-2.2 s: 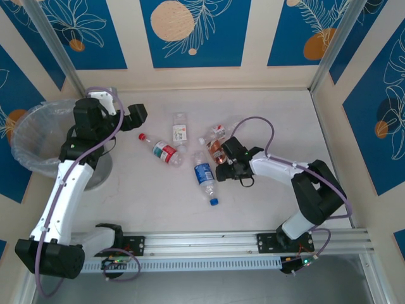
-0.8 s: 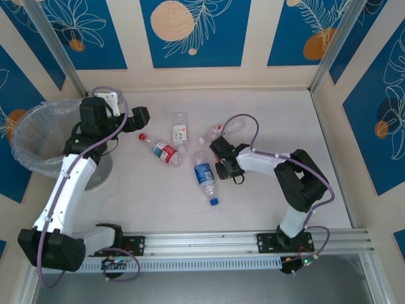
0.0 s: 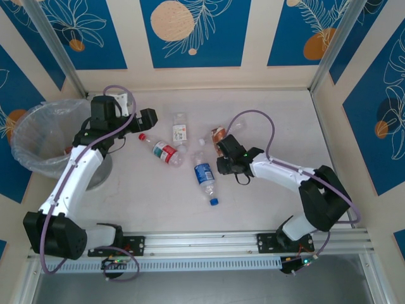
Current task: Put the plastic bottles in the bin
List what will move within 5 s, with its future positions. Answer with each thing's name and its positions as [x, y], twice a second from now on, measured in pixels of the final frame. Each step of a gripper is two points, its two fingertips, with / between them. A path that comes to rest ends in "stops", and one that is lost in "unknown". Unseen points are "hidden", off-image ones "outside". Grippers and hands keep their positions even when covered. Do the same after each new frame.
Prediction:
brown coffee bottle: [221, 144] [218, 134] [207, 128] [195, 124] [188, 124] [188, 125] [187, 123] [186, 123] [181, 119] [147, 110] [113, 100]
robot's left gripper: [136, 120]/[155, 115] [155, 120]/[172, 115] [181, 122]/[193, 120] [192, 121]/[200, 119] [193, 118]/[198, 118] [193, 120]/[198, 119] [192, 118]/[197, 117] [191, 119]/[196, 118] [183, 113]/[190, 112] [153, 100]/[161, 97] [111, 92]/[121, 88]
robot's right gripper: [222, 165]/[229, 164] [215, 154]/[221, 154] [204, 147]/[210, 147] [191, 145]/[195, 143] [185, 144]/[190, 143] [183, 146]/[193, 143] [184, 144]/[199, 140] [204, 150]/[223, 150] [209, 152]/[229, 154] stops

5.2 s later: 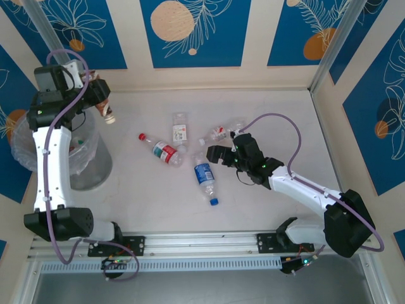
brown coffee bottle: [99, 96] [85, 108] [71, 119] [81, 130] [86, 135] [89, 136] [89, 136] hidden hidden [89, 136] [89, 136]
robot's left gripper: [94, 92]/[106, 87] [55, 93]/[69, 87] [60, 118]/[73, 112] [72, 130]/[89, 120] [73, 132]/[93, 119] [74, 131]/[94, 115] [77, 123]/[98, 108] [118, 113]/[142, 105] [145, 137]/[164, 124] [152, 151]/[169, 137] [151, 154]/[164, 142]
robot's right gripper: [211, 151]/[230, 153] [211, 150]/[231, 153] [212, 151]/[231, 153] [213, 152]/[233, 155] [213, 152]/[233, 155] [213, 152]/[233, 155] [213, 153]/[233, 156] [214, 151]/[235, 151] [217, 150]/[238, 150] [219, 153]/[240, 153] [220, 153]/[241, 153]

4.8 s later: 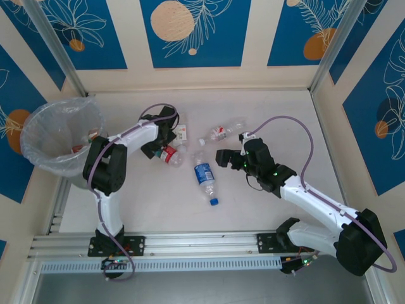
red-capped bottle with red and teal label: [162, 150] [162, 150] [162, 148] [163, 145] [159, 135] [154, 125] [137, 111] [106, 103] [70, 103] [37, 109] [39, 118]
robot's left gripper: [151, 153]/[166, 140] [152, 154]/[164, 144] [156, 148]/[166, 142] [155, 145]/[166, 141] [153, 134]/[165, 131] [148, 124]/[160, 121] [132, 106]/[144, 102] [100, 100]/[111, 93] [59, 103]/[72, 93] [27, 111]/[43, 102] [28, 111]/[44, 107]
robot's right gripper: [220, 153]/[241, 152] [220, 153]/[241, 153] [220, 153]/[241, 153] [219, 155]/[239, 155] [217, 152]/[237, 153] [218, 151]/[239, 155] [215, 146]/[236, 150] [215, 145]/[236, 150] [216, 146]/[236, 150] [214, 144]/[235, 148] [211, 137]/[232, 141]

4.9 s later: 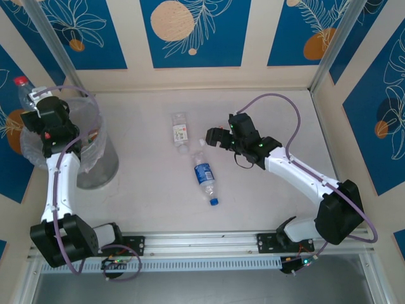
red-capped bottle with red and teal label: [39, 117] [38, 123] [60, 131] [77, 136] hidden hidden hidden [74, 137] stops
clear white-capped bottle with red and white label: [223, 131] [223, 131] [223, 131] [223, 131] [223, 131] [223, 131] [223, 131] [222, 133] [224, 135] [231, 136] [232, 135]
robot's left gripper: [27, 114]/[43, 108] [25, 118]/[47, 114] [26, 113]/[55, 106] [46, 106]/[71, 92] [97, 109]/[119, 98] [115, 123]/[134, 115] [118, 128]/[137, 120] [119, 135]/[138, 127] [119, 135]/[139, 127] [120, 137]/[139, 128] [125, 136]/[142, 127]
robot's right gripper: [211, 136]/[232, 139] [211, 131]/[233, 135] [213, 131]/[234, 135] [213, 130]/[235, 134] [219, 120]/[239, 127] [230, 118]/[248, 129] [232, 120]/[247, 133] [229, 125]/[244, 137] [229, 126]/[243, 137] [230, 126]/[240, 134] [232, 122]/[240, 129]

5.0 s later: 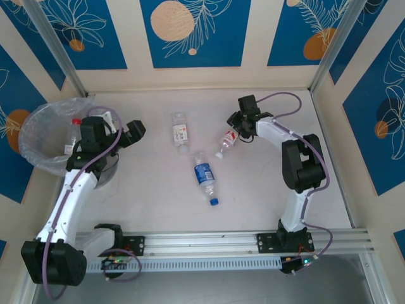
clear white-capped bottle with red and white label: [232, 135] [225, 136] [215, 137] [213, 140] [213, 141] [211, 141] [210, 140] [208, 140] [191, 125] [173, 111] [123, 98]
robot's left gripper: [125, 136]/[142, 126] [154, 134]/[170, 127] [186, 141]/[200, 140] [199, 143]/[214, 147] [208, 145]/[220, 151] [209, 145]/[219, 150] [209, 144]/[218, 148] [205, 144]/[215, 147] [191, 130]/[203, 133] [169, 118]/[182, 120] [122, 107]/[137, 106]
robot's right gripper: [232, 122]/[240, 129] [224, 120]/[232, 127] [212, 117]/[220, 124] [208, 121]/[216, 127] [209, 122]/[217, 128] [208, 121]/[219, 129] [213, 121]/[229, 132] [223, 120]/[241, 130] [227, 123]/[246, 133] [223, 122]/[241, 131] [219, 122]/[237, 131]

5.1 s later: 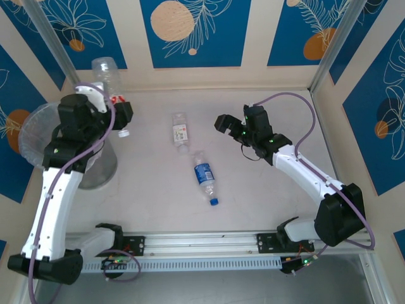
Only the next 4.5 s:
clear white-capped bottle with red and white label: [113, 95] [75, 96] [58, 105] [68, 113] [73, 127] hidden hidden [67, 132] stops
robot's left gripper: [111, 106]/[128, 105] [74, 109]/[92, 102] [57, 116]/[73, 107] [66, 124]/[86, 114] [67, 121]/[90, 108] [84, 115]/[107, 104] [112, 110]/[135, 104] [127, 111]/[149, 106] [131, 113]/[153, 109] [133, 116]/[154, 112]
robot's right gripper: [219, 122]/[237, 131] [219, 122]/[237, 131] [221, 123]/[239, 131] [222, 123]/[240, 132] [222, 124]/[240, 132] [218, 131]/[238, 137] [215, 158]/[236, 160] [209, 182]/[231, 181] [200, 194]/[220, 189] [202, 193]/[218, 188]

